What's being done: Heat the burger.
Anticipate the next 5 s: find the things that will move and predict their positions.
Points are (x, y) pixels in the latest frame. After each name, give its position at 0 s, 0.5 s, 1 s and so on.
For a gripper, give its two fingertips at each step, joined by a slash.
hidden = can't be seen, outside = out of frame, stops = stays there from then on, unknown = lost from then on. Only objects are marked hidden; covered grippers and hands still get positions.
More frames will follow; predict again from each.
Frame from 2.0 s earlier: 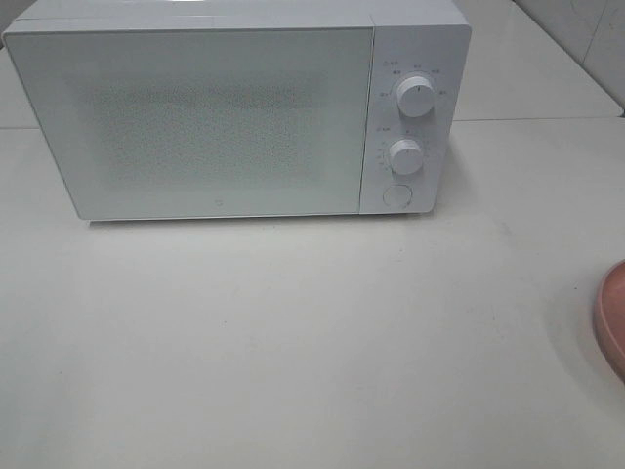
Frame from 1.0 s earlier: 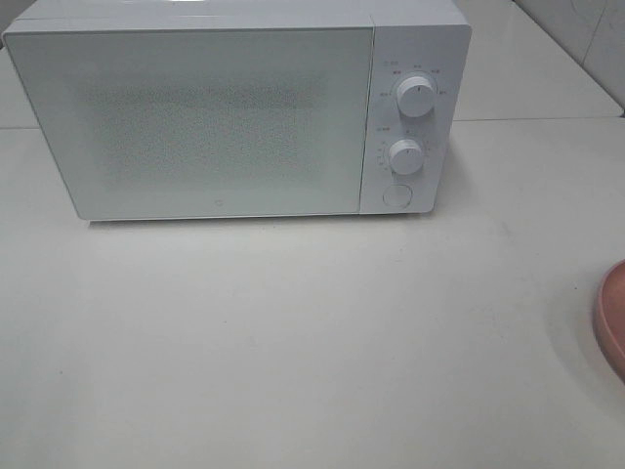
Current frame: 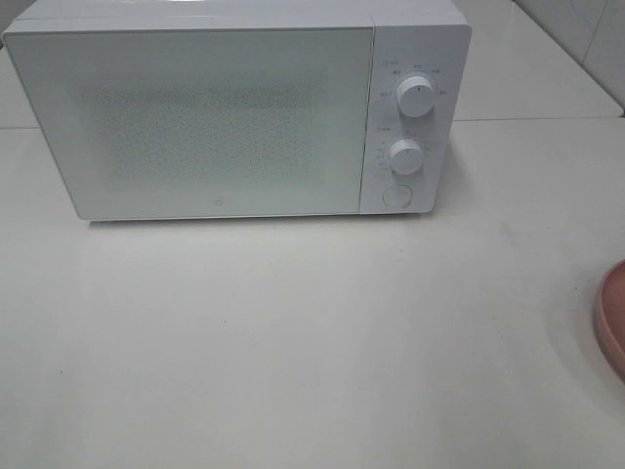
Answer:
black robot gripper: outside outside (623, 106)/(623, 98) (549, 121)/(623, 117) (473, 188)/(555, 180) (420, 211)/(508, 202) (423, 200)/(487, 189) (442, 211)/(451, 191) (447, 211)/(446, 201) (443, 197)/(443, 190) (420, 211)/(420, 204)

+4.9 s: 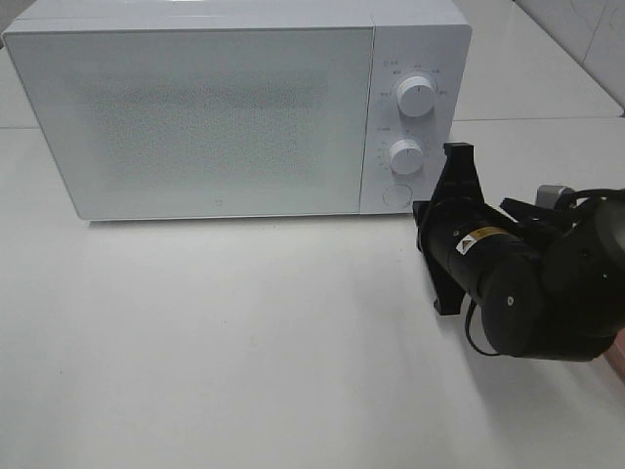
white microwave door: (204, 125) (204, 125) (204, 125) (204, 125) (200, 132) (181, 168) (155, 194) (143, 201) stops
black robot gripper: (424, 212)/(424, 205) (405, 206)/(405, 199) (398, 196)/(398, 191) (398, 195)/(398, 189) (396, 194)/(396, 189) (395, 194)/(395, 189) (394, 194)/(394, 189) (394, 194)/(394, 189) (410, 192)/(410, 184) (421, 215)/(427, 193) (427, 240)/(450, 230)

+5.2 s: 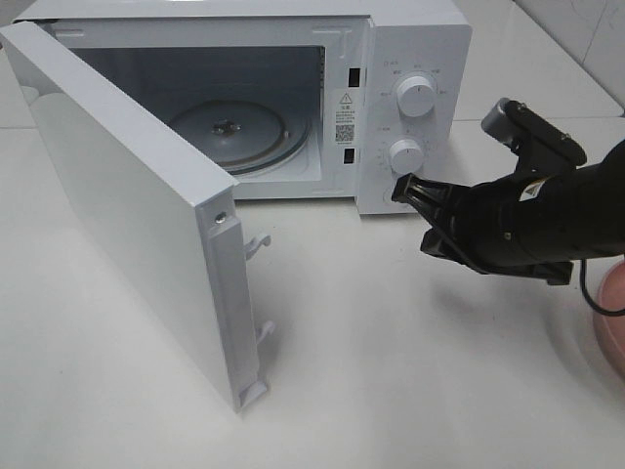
black robot gripper: (430, 246)/(463, 249) (485, 265)/(521, 261) (541, 285)/(579, 274) (584, 304)/(623, 287) (574, 324)/(623, 306) (575, 338)/(623, 319) (580, 353)/(623, 331) (609, 348)/(623, 333) (623, 340)/(623, 328) (623, 334)/(623, 323) (623, 342)/(623, 331)

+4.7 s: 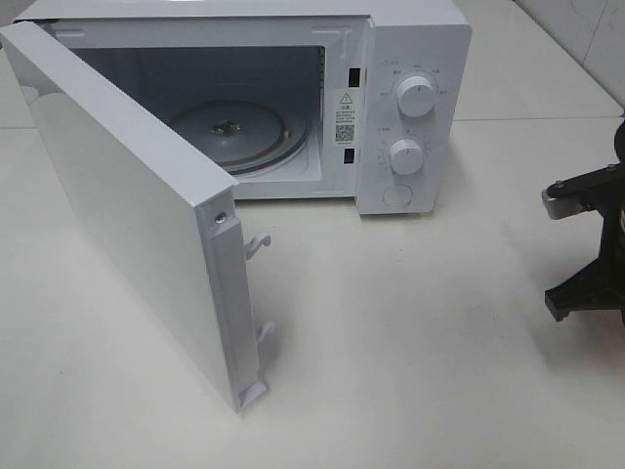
white microwave door: (143, 201) (143, 201) (143, 201) (143, 201) (143, 201) (143, 201) (143, 201) (143, 201) (140, 203) (132, 208) (122, 214)
pink plate: hidden hidden hidden (612, 319) (580, 311) (548, 303) (502, 290) (431, 273) (370, 277) (336, 261) (308, 237)
burger: hidden hidden hidden hidden hidden hidden (499, 241) (413, 220) (342, 223) (312, 206) (290, 182)
black robot gripper: (623, 332)/(623, 321) (623, 349)/(623, 337) (623, 366)/(623, 353) (615, 374)/(616, 360) (592, 369)/(593, 355) (568, 364)/(570, 349) (536, 351)/(540, 337) (485, 330)/(489, 315) (436, 333)/(440, 319) (411, 312)/(416, 297) (392, 282)/(397, 268)

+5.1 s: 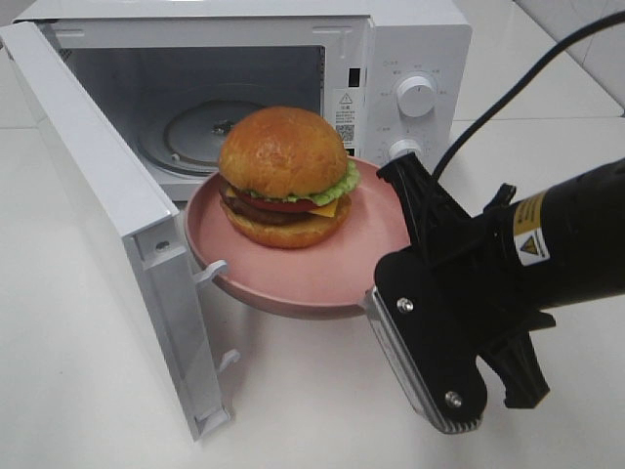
pink plate: (303, 233) (313, 217) (314, 210) (292, 199) (255, 172) (227, 157) (212, 145) (228, 127) (237, 127) (238, 133) (238, 134)
burger: (286, 177) (297, 162) (299, 156) (278, 148) (247, 124) (221, 111) (208, 103) (228, 85) (237, 87) (238, 94) (238, 96)
black robot gripper: (389, 277)/(394, 262) (398, 255)/(403, 240) (397, 244)/(402, 229) (364, 233)/(368, 219) (311, 204)/(315, 191) (270, 185)/(274, 174) (244, 170)/(248, 160) (256, 153)/(257, 143) (257, 153)/(257, 144) (256, 161)/(256, 148) (266, 176)/(264, 135)

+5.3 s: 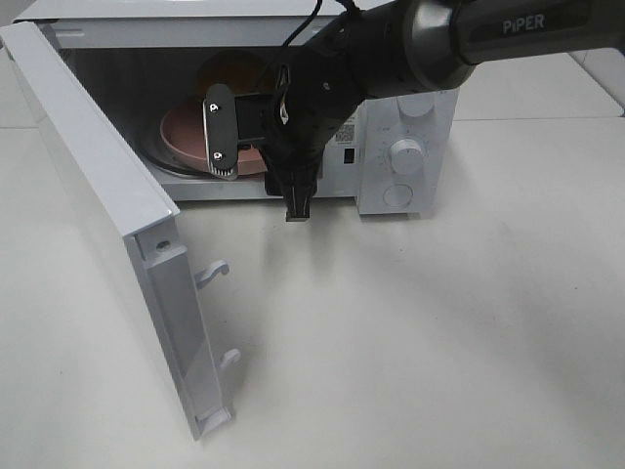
black robot gripper: (273, 186)/(270, 124) (303, 208)/(305, 121) (347, 219)/(366, 159) (438, 199)/(484, 253) (539, 254)/(601, 318) outside outside outside outside outside outside

